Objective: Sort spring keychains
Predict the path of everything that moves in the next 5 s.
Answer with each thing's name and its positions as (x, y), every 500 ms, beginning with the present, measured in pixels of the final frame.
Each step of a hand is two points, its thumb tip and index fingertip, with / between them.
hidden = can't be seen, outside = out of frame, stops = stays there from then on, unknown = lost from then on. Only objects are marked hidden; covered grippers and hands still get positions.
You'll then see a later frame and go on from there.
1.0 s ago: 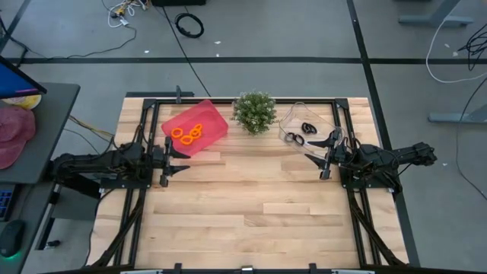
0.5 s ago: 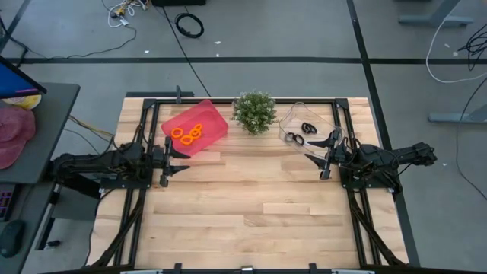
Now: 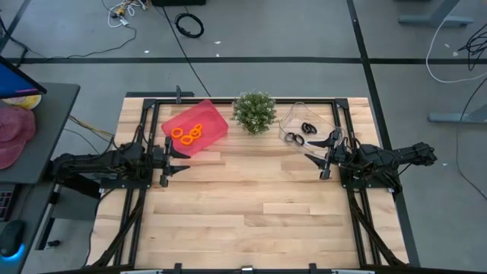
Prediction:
human hand: outside outside outside (0, 265)/(9, 247) (0, 252)/(5, 235) (0, 247)/(2, 230) stops

